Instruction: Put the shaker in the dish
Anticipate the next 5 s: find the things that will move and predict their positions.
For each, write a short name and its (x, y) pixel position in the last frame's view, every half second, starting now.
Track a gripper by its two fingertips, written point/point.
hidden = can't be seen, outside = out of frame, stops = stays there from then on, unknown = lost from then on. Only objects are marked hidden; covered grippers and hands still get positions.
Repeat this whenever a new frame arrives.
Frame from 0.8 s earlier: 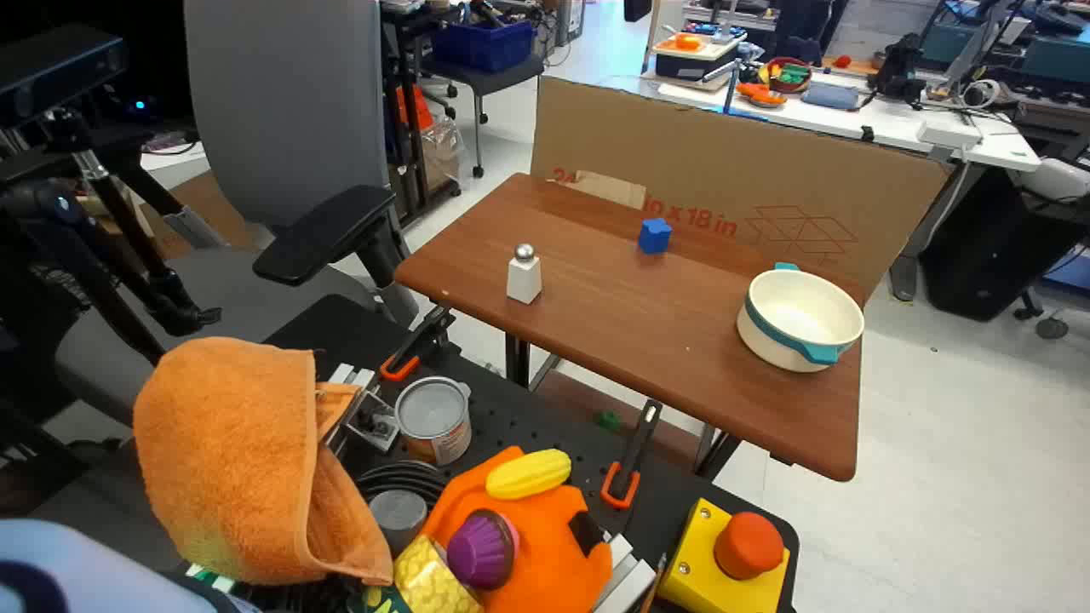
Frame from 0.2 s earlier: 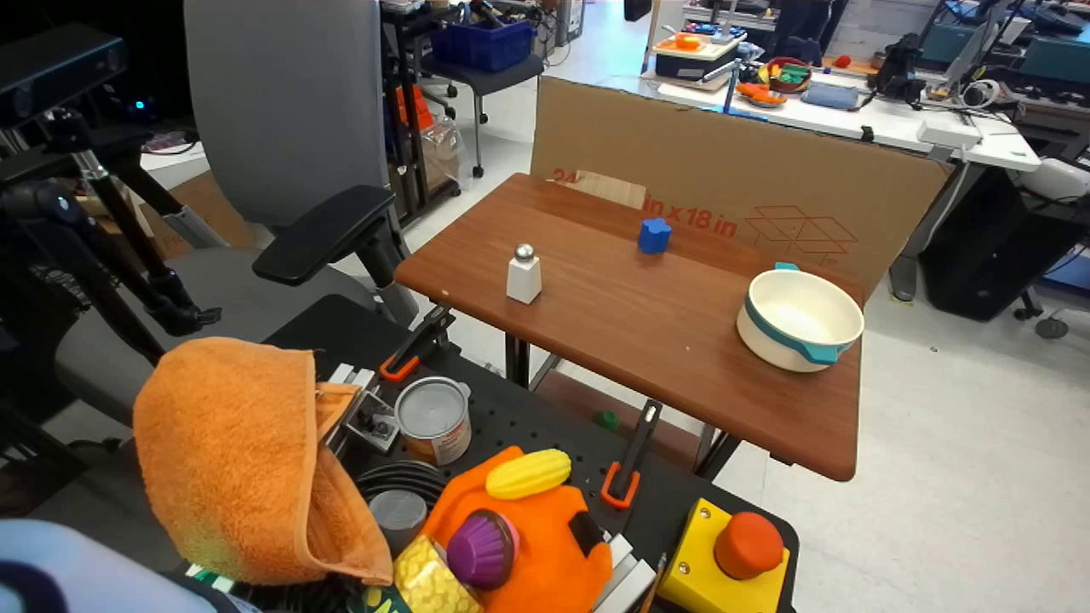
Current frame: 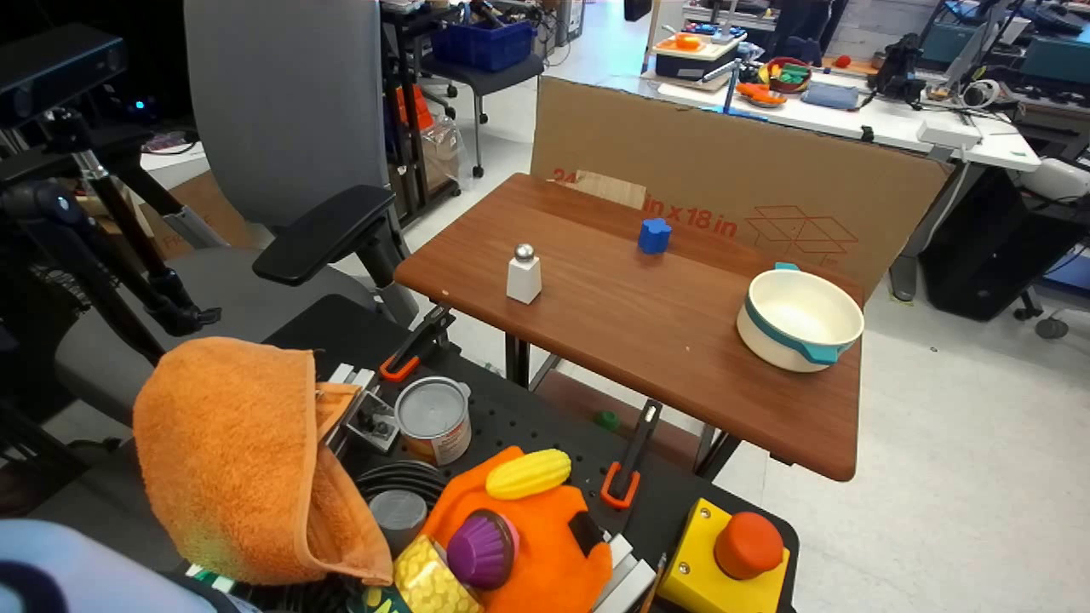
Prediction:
white salt shaker: (525, 276) (525, 276) (525, 276) (525, 276) (525, 276) (554, 260) (604, 234) (667, 236) (739, 258) (812, 280) (815, 304)
gripper: (785, 26)/(645, 15) (781, 49)/(647, 39) (652, 185)/(573, 164) (569, 240)/(507, 222) (544, 261)/(487, 247) (537, 270)/(508, 263) (581, 240)/(561, 234) (730, 198)/(704, 188) (824, 220)/(795, 208) (847, 275)/(818, 263) (831, 304)/(806, 293)

